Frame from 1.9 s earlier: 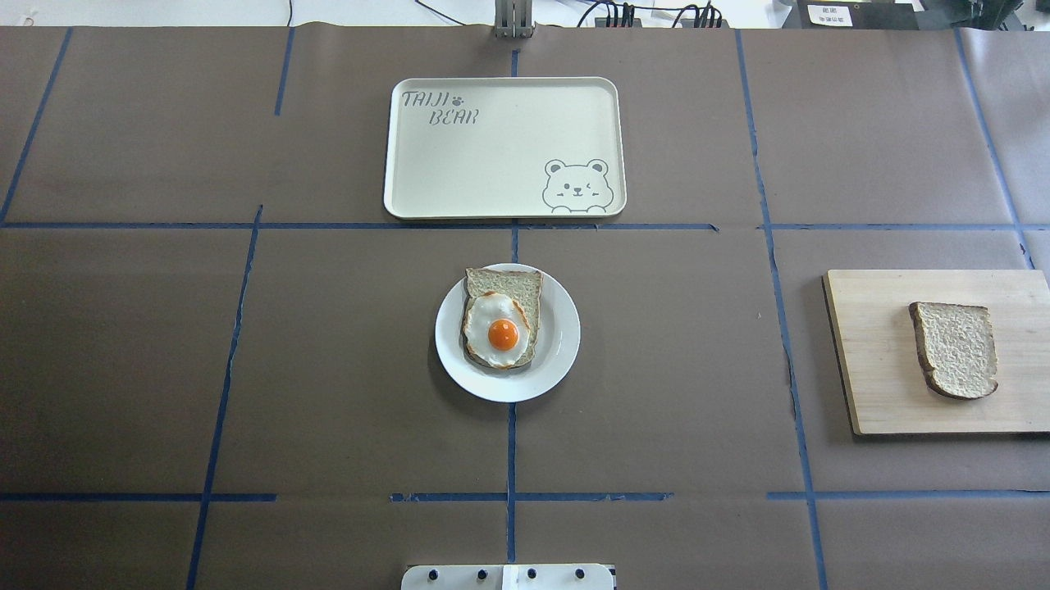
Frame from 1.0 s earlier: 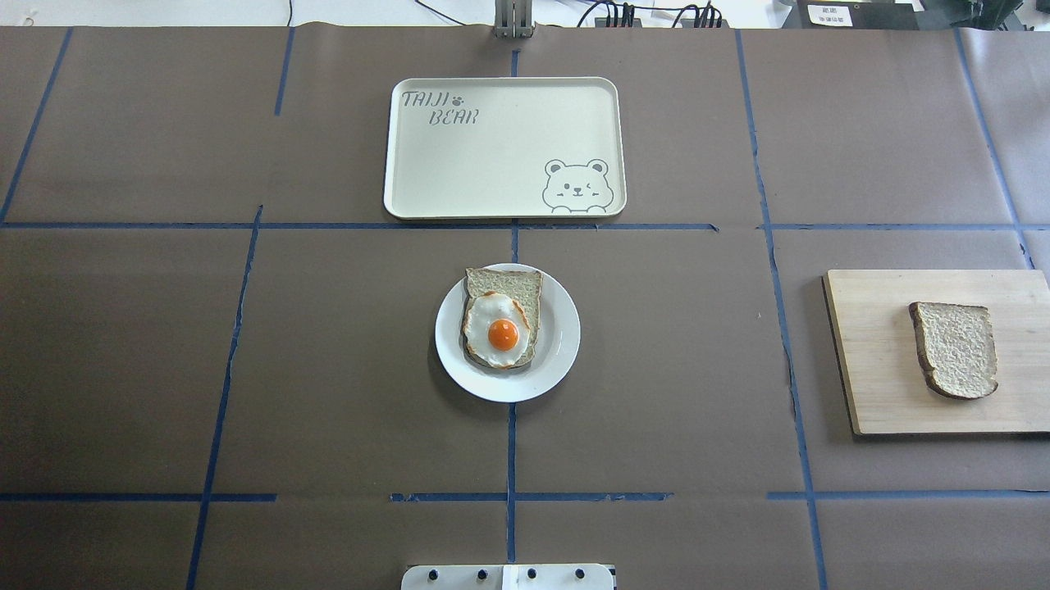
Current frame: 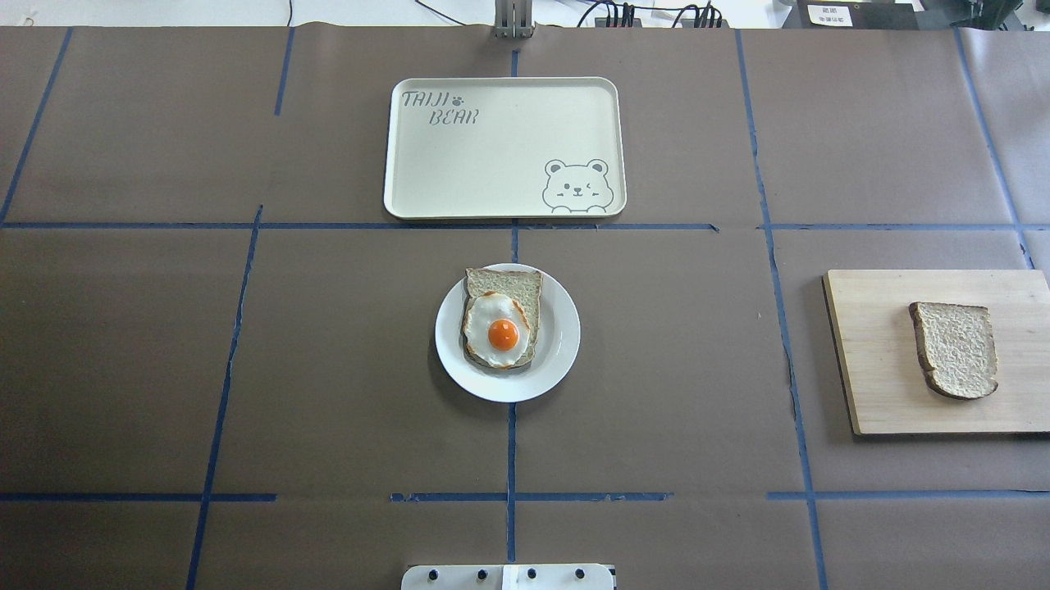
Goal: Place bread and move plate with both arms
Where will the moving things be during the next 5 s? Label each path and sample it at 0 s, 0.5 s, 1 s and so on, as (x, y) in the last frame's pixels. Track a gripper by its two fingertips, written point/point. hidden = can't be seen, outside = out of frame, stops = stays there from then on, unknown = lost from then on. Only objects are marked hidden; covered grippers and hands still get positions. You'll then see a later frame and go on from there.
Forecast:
plain bread slice: (955, 349) (955, 349) (955, 349) (955, 349) (955, 349) (955, 349) (955, 349) (955, 349) (958, 349) (961, 349) (954, 328)
robot's right gripper: outside outside outside (1002, 294)/outside (984, 319)/(1035, 326) (977, 336)/(1011, 339) (981, 345)/(1014, 348) (979, 350)/(1011, 353) (982, 352)/(1004, 354) (990, 351)/(993, 351) (990, 328)/(992, 328)

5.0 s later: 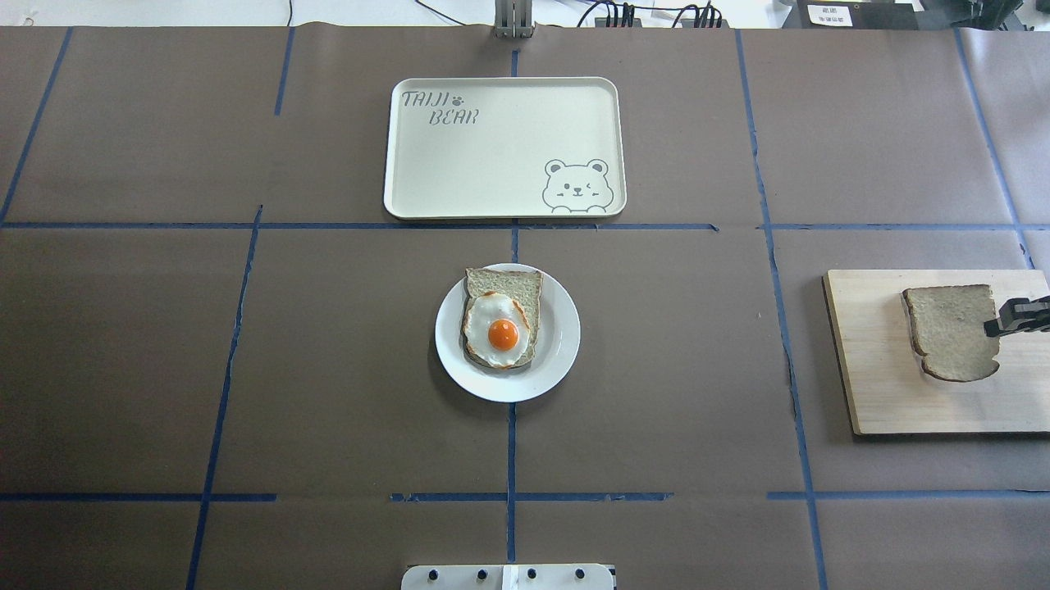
plain bread slice: (953, 331) (965, 288) (903, 212) (671, 180) (570, 265) (503, 328) stops
robot's left gripper: outside outside outside outside outside outside outside outside outside outside (83, 219)/(127, 190)
robot's right gripper: (988, 331)/(991, 331) (1006, 287)/(1008, 288) (924, 196)/(926, 197) (704, 186)/(706, 188) (555, 304)/(557, 304) (533, 337)/(535, 337) (536, 338)/(540, 339) (523, 309)/(559, 321) (582, 238)/(639, 254) (711, 198)/(780, 196) (877, 175)/(946, 159)

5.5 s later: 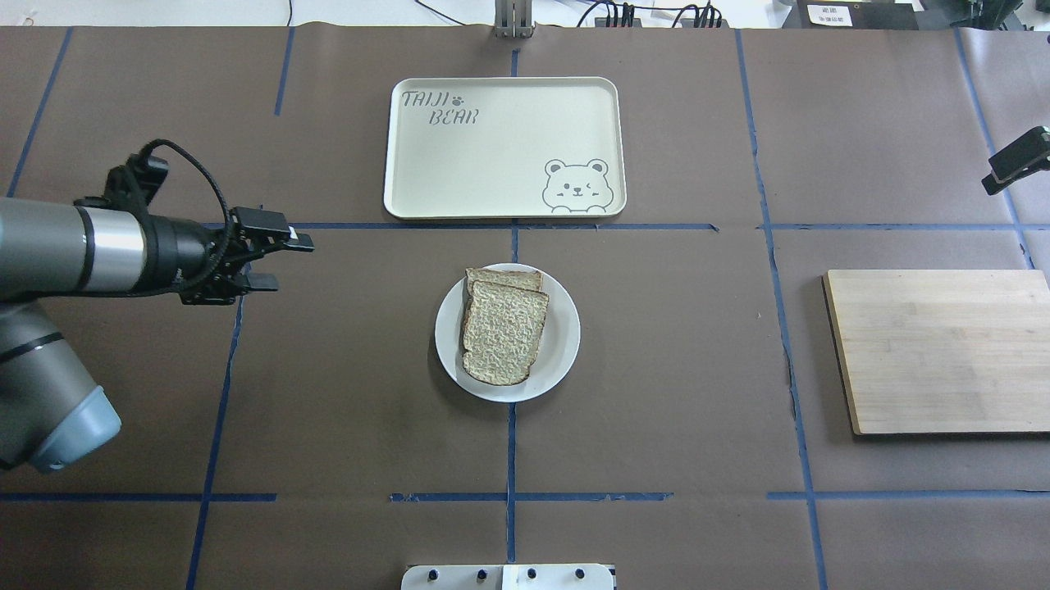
plain bread slice: (504, 333) (504, 333) (504, 333) (504, 333) (505, 334) (507, 334) (512, 331) (520, 324) (535, 298) (544, 249) (539, 182)
white round plate: (507, 333) (507, 333) (507, 333) (508, 333) (508, 333) (510, 332) (513, 330) (519, 325) (523, 305) (528, 262) (528, 198)
bread slice with egg topping: (502, 318) (502, 318) (502, 318) (502, 318) (502, 318) (504, 318) (508, 316) (513, 312) (517, 292) (518, 249) (513, 187)
fried egg: hidden hidden hidden hidden hidden hidden hidden hidden hidden (517, 257) (514, 194)
robot's left gripper: (277, 282)/(311, 244) (377, 312)/(406, 281) (415, 342)/(440, 317) (432, 350)/(454, 330) (444, 357)/(465, 338) (449, 357)/(465, 343) (458, 357)/(473, 344) (467, 351)/(473, 345) (478, 327)/(479, 326) (481, 286)/(482, 283) (487, 219)/(488, 216)
robot's right gripper: (988, 188)/outside (1007, 195)/outside (1011, 194)/outside (1012, 196)/outside (1013, 197)/outside (1014, 198)/outside (1019, 196)/outside (1026, 192)/outside (1033, 192)/outside (1039, 201)/outside outside

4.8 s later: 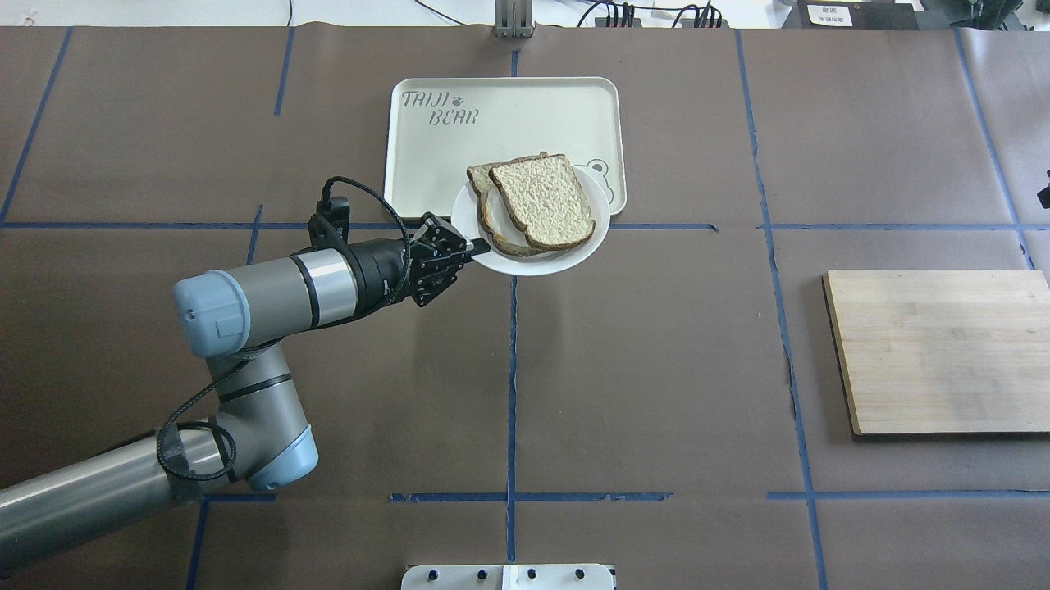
plain bread slice: (545, 202) (529, 145) (515, 93) (517, 100) (519, 106) (519, 115) stops
white round plate: (532, 218) (520, 161) (510, 109) (509, 115) (507, 123) (501, 134) stops
bread slice with egg topping: (518, 205) (504, 154) (491, 107) (491, 111) (491, 117) stops
fried egg: (518, 213) (507, 159) (496, 109) (497, 113) (497, 120) (494, 130) stops
robot's left gripper: (487, 245)/(487, 243) (478, 165)/(478, 163) (481, 142)/(481, 140) (482, 147)/(483, 144) (472, 164)/(481, 133) (399, 163)/(423, 112) (285, 145)/(333, 106) (101, 118)/(170, 100) outside outside outside
robot's right gripper: (1045, 202)/outside outside outside outside outside outside outside outside outside outside outside

